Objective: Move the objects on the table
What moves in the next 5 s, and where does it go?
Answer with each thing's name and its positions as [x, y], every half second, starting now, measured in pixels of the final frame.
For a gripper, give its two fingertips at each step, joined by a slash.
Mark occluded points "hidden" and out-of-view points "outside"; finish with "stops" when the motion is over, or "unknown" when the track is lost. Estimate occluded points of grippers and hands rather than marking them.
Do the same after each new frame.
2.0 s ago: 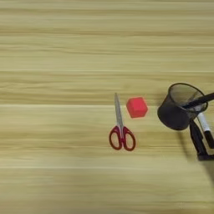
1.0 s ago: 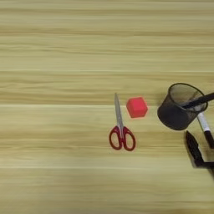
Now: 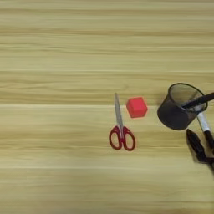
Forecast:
white marker with black cap: [204, 123] [204, 123] [202, 123] [201, 122] hidden hidden hidden hidden hidden [177, 84] [159, 99]
black robot gripper: [188, 129]/[212, 127] [192, 129]/[212, 130] [198, 130]/[208, 130] [199, 129]/[207, 128] outside outside outside outside outside [176, 94]/[186, 93] [159, 108]/[168, 107]

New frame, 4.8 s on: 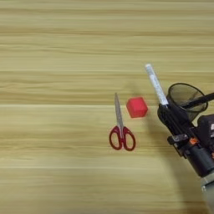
white marker with black cap: [160, 95] [158, 105] [156, 116] [157, 122] stops
black robot gripper: [160, 104]/[169, 103] [157, 114]/[166, 113] [156, 124]/[164, 123] [156, 129]/[164, 128] [154, 129]/[165, 128] [149, 129]/[166, 128] [136, 121]/[164, 116] [125, 115]/[156, 108] [120, 108]/[151, 100] [120, 101]/[150, 96] [120, 101]/[149, 97]

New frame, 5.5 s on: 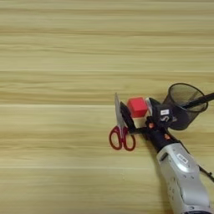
red cube: [137, 107] [137, 107] [137, 107] [137, 107] [136, 107] [135, 107] [131, 104] [120, 105] [109, 109] [105, 113] [103, 115]
black robot gripper: [121, 101]/[149, 98] [120, 103]/[148, 100] [120, 105]/[147, 101] [120, 106]/[146, 103] [122, 107]/[145, 104] [124, 107]/[144, 105] [122, 105]/[140, 102] [111, 108]/[129, 102] [101, 113]/[118, 106] [96, 118]/[113, 110] [95, 120]/[112, 112]

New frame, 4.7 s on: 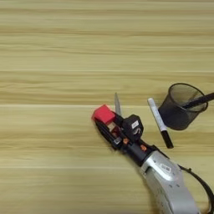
red cube: [103, 115] [103, 115] [103, 120] stops
black robot gripper: [95, 120]/[112, 112] [95, 120]/[112, 112] [90, 121]/[108, 108] [90, 122]/[113, 108] [92, 123]/[117, 108] [94, 124]/[122, 109] [99, 131]/[127, 114] [102, 135]/[130, 119] [103, 135]/[131, 122] [108, 131]/[130, 122] [108, 131]/[129, 122]

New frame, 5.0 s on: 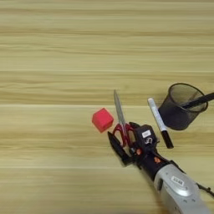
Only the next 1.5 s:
red-handled scissors: [123, 123] [134, 122] stops
black robot gripper: [108, 131]/[129, 122] [118, 129]/[140, 121] [117, 131]/[142, 122] [115, 133]/[144, 123]

